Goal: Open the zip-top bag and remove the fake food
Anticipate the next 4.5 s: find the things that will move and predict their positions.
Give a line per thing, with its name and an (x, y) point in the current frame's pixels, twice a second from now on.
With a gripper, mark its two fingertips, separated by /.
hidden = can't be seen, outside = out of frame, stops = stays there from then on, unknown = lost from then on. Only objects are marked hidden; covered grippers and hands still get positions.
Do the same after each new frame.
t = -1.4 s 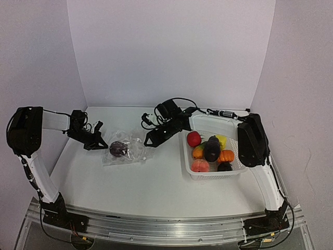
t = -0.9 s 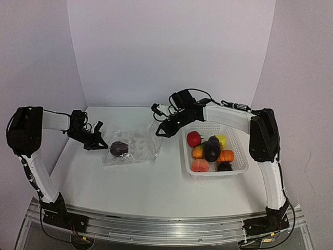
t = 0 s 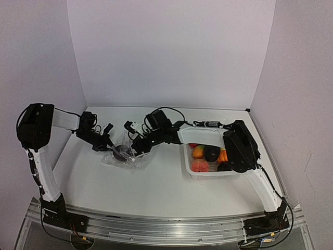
dark purple round fake fruit: (122, 153) (128, 155) (136, 158) (143, 158) (150, 151) hidden (213, 128) (208, 134) stops
robot's left gripper: (115, 149)/(115, 149) (124, 150)/(124, 150) (127, 154)/(127, 154) (110, 149)/(110, 149) (103, 149)/(103, 149) (102, 147)/(102, 147) (102, 149)/(102, 149) (101, 152)/(102, 152) (98, 157)/(105, 152) (89, 139)/(99, 134)
robot's right gripper: (128, 153)/(135, 143) (130, 160)/(137, 149) (128, 163)/(133, 154) (141, 164)/(147, 154) (147, 155)/(153, 144) (192, 122)/(205, 119) (205, 127)/(220, 127) (206, 121)/(224, 119) (222, 119)/(240, 120) (256, 134)/(274, 136)

